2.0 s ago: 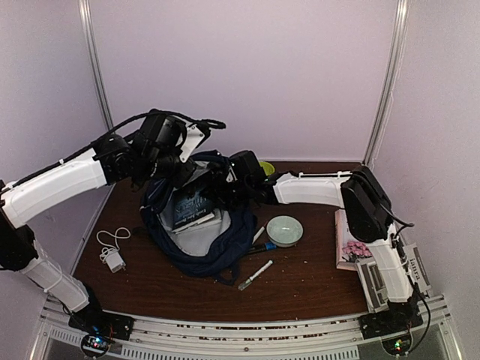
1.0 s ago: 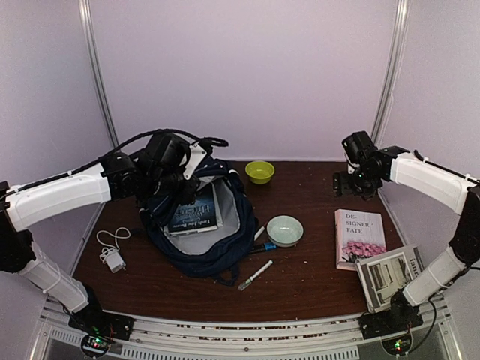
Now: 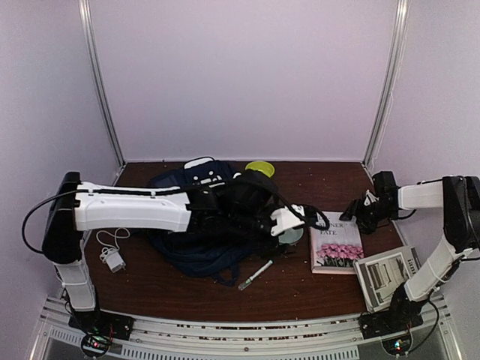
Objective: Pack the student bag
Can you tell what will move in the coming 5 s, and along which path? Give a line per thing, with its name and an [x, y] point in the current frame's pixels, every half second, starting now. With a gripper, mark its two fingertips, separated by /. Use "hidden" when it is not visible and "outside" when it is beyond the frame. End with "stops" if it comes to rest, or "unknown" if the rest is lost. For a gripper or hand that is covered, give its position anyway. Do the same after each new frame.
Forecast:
pink flower book: [336, 242] [332, 246] [331, 242] [329, 236] [332, 240] [339, 246] [340, 245] [340, 237] [359, 216] [366, 202] [351, 199]
pale green ceramic bowl: [284, 231] hidden hidden hidden hidden hidden hidden hidden [278, 223] stops
robot's left gripper: [291, 227]/[294, 252] [314, 254]/[313, 278] [306, 262]/[306, 281] [301, 253]/[303, 272] [303, 248]/[306, 267] [312, 243]/[315, 263] [310, 244]/[313, 264] [310, 238]/[315, 258] [296, 213]/[302, 240] [191, 222]/[206, 245] [194, 231]/[195, 232]
robot's right gripper: [340, 218]/[352, 227] [338, 225]/[354, 234] [333, 233]/[346, 242] [334, 213]/[344, 221] [336, 220]/[348, 227] [350, 244]/[373, 255] [339, 241]/[357, 255] [344, 227]/[350, 233] [361, 209]/[370, 215] [368, 196]/[377, 201] [365, 196]/[374, 201]

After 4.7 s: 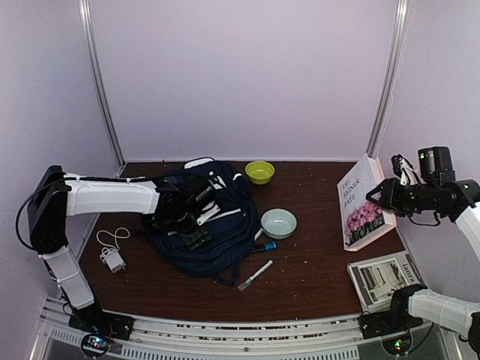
pink flower book: [365, 202] [338, 195] [250, 215] [193, 206] [196, 208] [198, 211] [194, 207] [191, 201] stops
grey ianra magazine: [385, 280] [385, 280] [385, 280] [385, 280] [385, 280] [385, 280] [385, 280] [385, 280] [385, 280] [378, 273] [368, 265]
robot's left gripper: [187, 224]/[201, 243] [183, 200]/[184, 201] [176, 173]/[177, 174] [171, 166]/[172, 167] [171, 174]/[172, 175] [173, 173]/[174, 174] [177, 175]/[178, 176] [173, 182]/[174, 183] [184, 200]/[185, 201] [188, 204]/[189, 205] [189, 204]/[190, 205]
robot's right gripper: [367, 196]/[376, 201] [343, 191]/[350, 194] [242, 215]/[247, 223] [195, 189]/[200, 199] [202, 190]/[223, 203] [233, 205]/[255, 207] [205, 236]/[210, 237] [200, 214]/[216, 218] [308, 198]/[338, 201] [393, 246]/[415, 264] [413, 264]/[425, 288]

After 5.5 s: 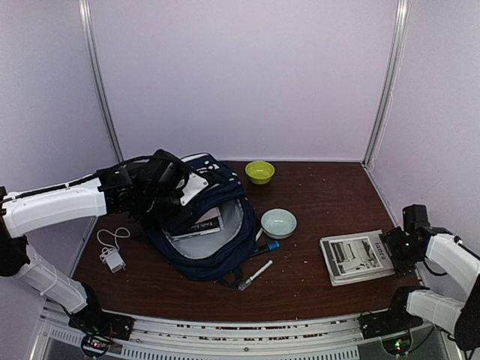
grey ianra magazine: [358, 256] [339, 243] [331, 237] [327, 238] [325, 231] [320, 198] [295, 182] [273, 167] [251, 142] [252, 123] [261, 127]
robot's left gripper: [190, 205]/[191, 206] [198, 189]/[211, 211] [273, 192]/[283, 213] [273, 205]/[283, 227] [272, 206]/[282, 228] [260, 174]/[276, 198] [256, 169]/[269, 190] [264, 168]/[267, 172] [231, 145]/[233, 148] [230, 128]/[231, 131] [234, 132]/[236, 138]
robot's right gripper: [385, 242]/[396, 268] [356, 209]/[376, 223] [351, 233]/[372, 244] [339, 237]/[345, 243] [346, 230]/[346, 230] [351, 183]/[351, 183] [318, 170]/[319, 170] [312, 167]/[312, 167] [309, 186]/[320, 173] [309, 156]/[302, 148] [310, 151]/[307, 148]

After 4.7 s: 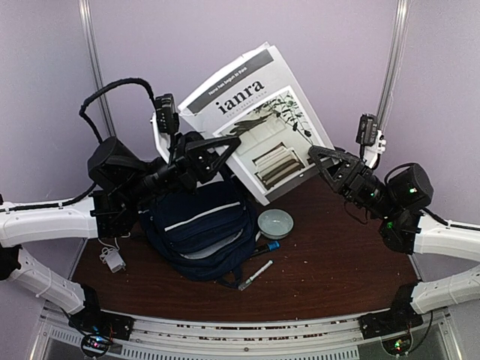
navy backpack: [199, 220] [199, 220] [199, 220] [199, 220] [199, 220] [199, 221] [203, 224] [208, 227] stops
dark blue book: hidden hidden hidden hidden [192, 214] [192, 214] [196, 218] [202, 222] stops
pink flower book: hidden hidden hidden hidden [189, 202] [189, 203] [192, 208] [197, 213] [199, 215] stops
grey ianra magazine: [257, 124] [265, 129] [319, 155] [313, 176] [281, 201] [230, 216] [210, 209] [214, 203] [215, 203] [215, 207] [215, 208]
robot's left gripper: [237, 134]/[238, 137] [225, 137]/[240, 151] [206, 213]/[223, 238] [191, 224]/[200, 253] [179, 191]/[180, 193] [184, 175]/[185, 177] [188, 179]/[189, 180] [189, 179]/[190, 181] [195, 180]/[196, 182] stops
robot's right gripper: [311, 149]/[305, 145] [312, 148]/[311, 147] [344, 160]/[347, 163] [336, 176]/[339, 179] [311, 198]/[314, 200] [260, 211]/[262, 216] [227, 195]/[229, 201] [256, 193]/[257, 198] [222, 187]/[226, 196] [228, 196]/[250, 208] [243, 221]/[270, 221]

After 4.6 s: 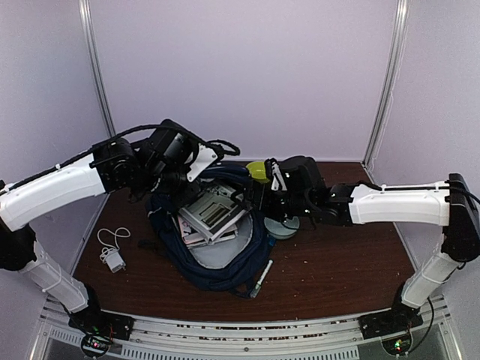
grey ianra magazine: [215, 208] [215, 208] [214, 208] [211, 209] [207, 210] [206, 211] [205, 215] stops
robot's left gripper: [195, 180]/[197, 182] [196, 184]/[198, 185] [197, 184]/[199, 186] [197, 184]/[198, 186] [196, 183]/[197, 185] [198, 188]/[201, 192] [195, 166]/[214, 192] [141, 164]/[166, 169] [143, 191]/[165, 187] [152, 198]/[167, 192] [147, 221]/[164, 215]
robot's right gripper: [231, 198]/[256, 208] [247, 220]/[273, 218] [265, 202]/[283, 202] [250, 206]/[259, 207] [229, 217]/[235, 218] [232, 219]/[240, 220] [257, 217]/[269, 217] [242, 247]/[260, 245] [246, 243]/[259, 243] [247, 230]/[258, 230] [234, 205]/[243, 207]

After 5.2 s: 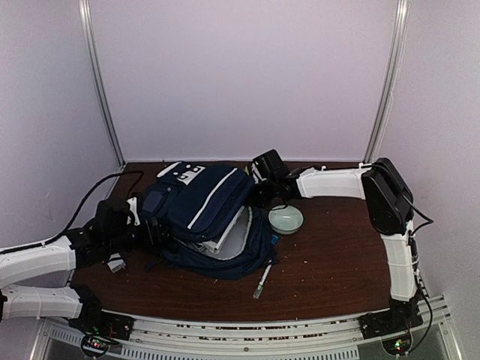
pale green ceramic bowl: [285, 219] [285, 219] hidden [292, 214] hidden hidden [293, 211] stops
robot's left gripper: [153, 231]/[170, 226] [131, 217]/[155, 210] [133, 217]/[154, 208] [138, 222]/[158, 213] [140, 240]/[160, 232] [138, 233]/[159, 225] [153, 227]/[157, 225] [155, 221]/[155, 221] [158, 219]/[158, 219] [159, 220]/[159, 220] [154, 222]/[154, 222]
robot's right gripper: [234, 198]/[244, 200] [266, 176]/[278, 179] [253, 235]/[268, 235] [240, 227]/[253, 227] [263, 198]/[277, 200] [223, 210]/[236, 207] [180, 244]/[190, 239] [187, 240]/[197, 236] [195, 234]/[201, 232] [203, 232]/[203, 232] [226, 242]/[226, 242]

